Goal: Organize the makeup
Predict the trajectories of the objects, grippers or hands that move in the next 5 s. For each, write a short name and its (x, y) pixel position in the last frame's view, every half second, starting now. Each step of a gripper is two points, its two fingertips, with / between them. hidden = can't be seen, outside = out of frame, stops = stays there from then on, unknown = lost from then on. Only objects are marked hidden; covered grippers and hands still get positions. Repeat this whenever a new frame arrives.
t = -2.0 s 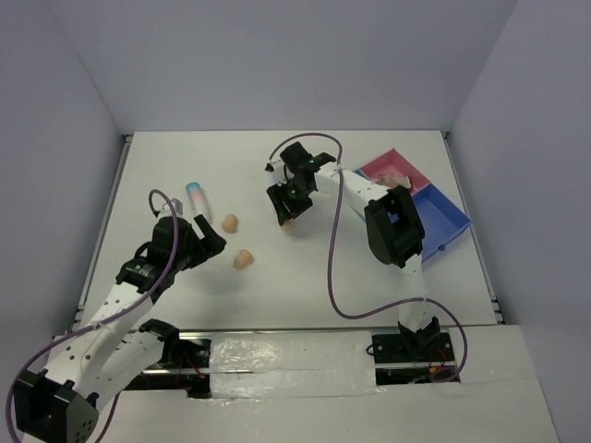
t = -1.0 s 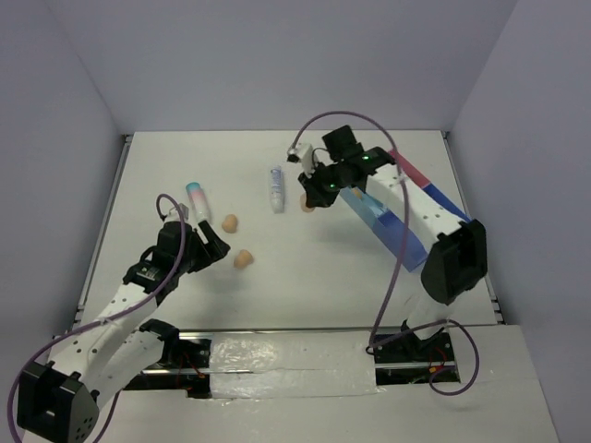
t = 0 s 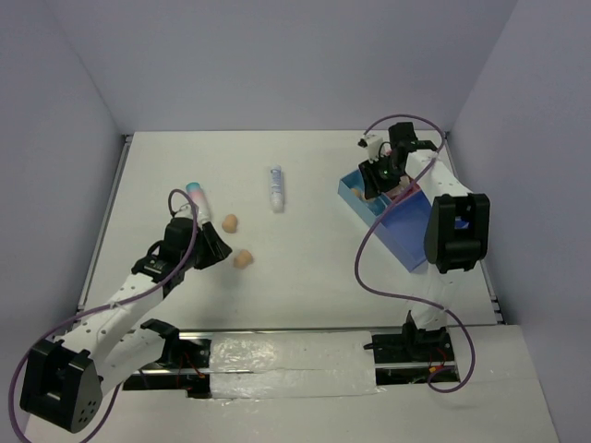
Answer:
beige makeup sponge: (243, 259) (243, 259) (243, 259) (243, 259) (247, 255) (279, 239) (288, 239) stops
robot's left gripper: (217, 254)/(230, 249) (219, 253)/(234, 248) (238, 253)/(250, 253) (234, 257)/(246, 258) (245, 256)/(245, 256) (279, 237)/(279, 237) (290, 237)/(290, 237) stops
robot's right gripper: (367, 197)/(376, 192) (365, 193)/(378, 186) (343, 203)/(354, 192) (331, 214)/(341, 203) (312, 228)/(319, 217) (301, 249)/(300, 225) (292, 250)/(290, 230) (292, 247)/(292, 230) (293, 244)/(293, 232) (296, 249)/(296, 234) (295, 247)/(296, 238)

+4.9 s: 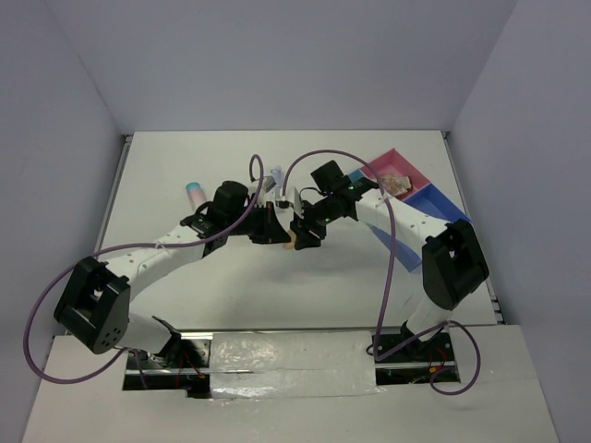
beige makeup sponge: (290, 240) (296, 234) (321, 214) (346, 195) (365, 190) (366, 194) (367, 198) (367, 199) (367, 199) hidden (367, 199)
beige makeup sponge: hidden hidden hidden hidden (230, 223) (230, 223) (230, 223) (230, 223) (229, 225) (231, 223) (257, 224)
robot's left gripper: (290, 239)/(290, 239) (283, 238)/(291, 239) (266, 233)/(284, 234) (233, 229)/(238, 227) (212, 238)/(229, 235) (207, 238)/(229, 235) (221, 231)/(224, 231) (220, 229)/(231, 229) (223, 231)/(232, 232) (226, 232)/(228, 232) (250, 232)/(252, 232)
robot's right gripper: (295, 248)/(296, 235) (295, 244)/(295, 242) (302, 240)/(302, 238) (352, 200)/(354, 198) (374, 196)/(377, 193) (367, 200)/(382, 188) (365, 178)/(391, 163) (343, 200)/(358, 185) (340, 207)/(353, 191) (330, 216)/(341, 198) (305, 223)/(315, 211)

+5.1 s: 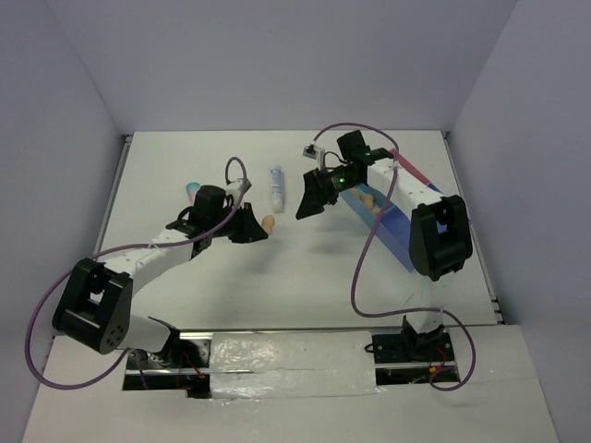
beige makeup sponge: (267, 224) (283, 225) (285, 226) (291, 222) (357, 186) (373, 198) (378, 203) hidden hidden hidden hidden
white bottle with blue label: (277, 189) (277, 189) (277, 189) (277, 189) (277, 189) (277, 189) (277, 189) (277, 189) (277, 189) (278, 189) (292, 192)
robot's left gripper: (265, 235)/(267, 235) (283, 235)/(284, 235) (284, 236)/(286, 236) (277, 235)/(296, 237) (242, 219)/(266, 220) (216, 227)/(243, 227) (204, 232)/(233, 230) (199, 235)/(227, 230) (196, 237)/(224, 227) (194, 242)/(222, 232) (194, 241)/(222, 231)
robot's right gripper: (296, 217)/(306, 210) (283, 228)/(291, 224) (285, 229)/(286, 228) (291, 227)/(292, 226) (357, 188)/(360, 186) (363, 199)/(380, 189) (352, 184)/(375, 171) (298, 183)/(311, 178) (269, 186)/(290, 184) (266, 196)/(285, 194) (270, 197)/(282, 195)

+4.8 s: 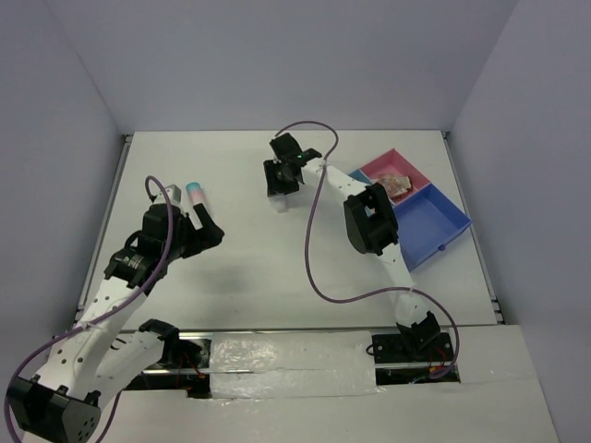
white bottle with blue label: (278, 189) (320, 196) (362, 203) (414, 222) (424, 225) (419, 224) (415, 229) stops
pink and teal bottle: (199, 203) (199, 203) (199, 203) (199, 203) (199, 203) (199, 203) (199, 203) (199, 203) (198, 203) (203, 203) (225, 206)
robot's left gripper: (194, 242)/(221, 231) (196, 242)/(223, 232) (196, 239)/(223, 230) (201, 236)/(228, 229) (200, 236)/(227, 229) (197, 234)/(223, 227) (198, 230)/(198, 230) (181, 217)/(203, 210) (189, 215)/(210, 209) (195, 216)/(210, 212) (217, 214)/(230, 210)
robot's right gripper: (270, 195)/(283, 194) (290, 195)/(300, 189) (346, 205)/(359, 198) (407, 226)/(423, 225) (417, 223)/(432, 228) (406, 227)/(429, 236) (388, 215)/(406, 210) (353, 232)/(367, 209) (350, 237)/(363, 216) (349, 240)/(362, 221) (347, 233)/(362, 218)

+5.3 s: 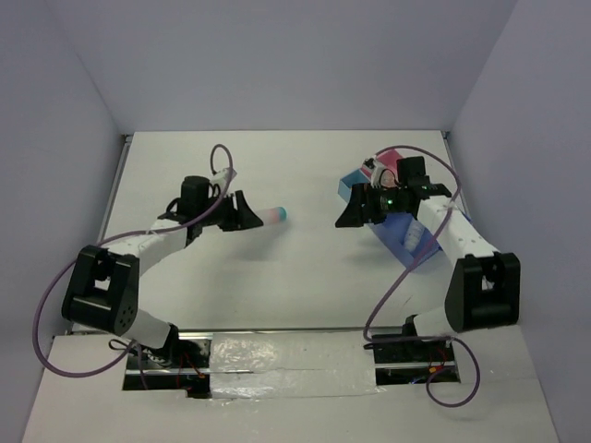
pink and teal bottle: (263, 218) (285, 219) (294, 226) (296, 226) (300, 228) (323, 222) (374, 210) (419, 221) (425, 233) stops
robot's left gripper: (251, 222)/(262, 222) (272, 222)/(281, 222) (282, 230)/(290, 231) (284, 229)/(292, 230) (283, 230)/(293, 231) (262, 212)/(279, 214) (226, 212)/(246, 209) (226, 222)/(246, 218) (224, 227)/(244, 224) (224, 225)/(243, 221) (225, 215)/(244, 211)
robot's right gripper: (336, 224)/(351, 221) (323, 228)/(327, 200) (304, 242)/(301, 209) (297, 237)/(295, 220) (297, 238)/(296, 221) (309, 244)/(309, 227) (379, 207)/(391, 201) (411, 219)/(424, 224) (416, 222)/(437, 233) (414, 212)/(442, 220) (393, 202)/(423, 190)

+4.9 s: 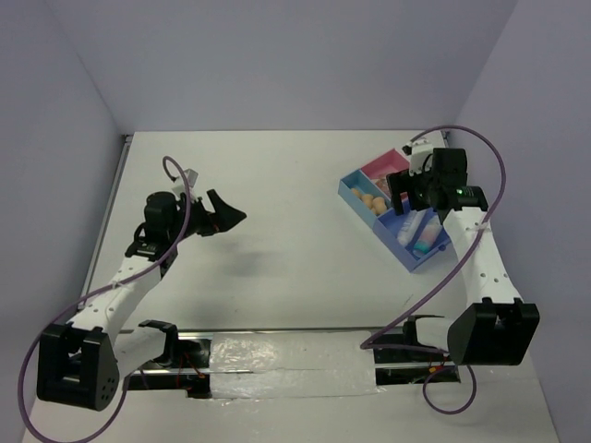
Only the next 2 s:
robot's left gripper: (225, 217)/(244, 213) (219, 205)/(239, 201) (200, 195)/(224, 189) (192, 194)/(217, 187) (192, 196)/(217, 189)
robot's right gripper: (393, 203)/(423, 193) (389, 184)/(419, 165) (389, 186)/(422, 176) (387, 187)/(420, 179) (386, 191)/(418, 183)

